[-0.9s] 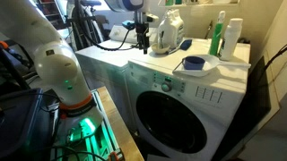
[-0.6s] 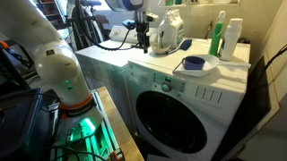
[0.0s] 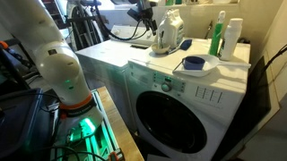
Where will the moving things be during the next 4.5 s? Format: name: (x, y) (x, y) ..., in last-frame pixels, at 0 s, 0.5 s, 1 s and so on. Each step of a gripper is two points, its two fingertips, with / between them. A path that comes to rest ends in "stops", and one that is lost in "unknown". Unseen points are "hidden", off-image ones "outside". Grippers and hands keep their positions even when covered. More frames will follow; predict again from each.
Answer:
small clear glass bottle: (161, 41) (161, 41) (161, 41) (168, 36) (174, 32) (174, 34) (180, 38) (190, 44) (194, 51) (194, 56)
gripper: (155, 35)/(148, 31) (162, 39)/(155, 37) (164, 42)/(160, 40) (165, 37)/(162, 35) (178, 28)/(176, 27) (178, 32)/(176, 30) (181, 32)/(180, 30) (194, 39)/(195, 37) (196, 47)/(197, 45) (196, 53)/(198, 50)

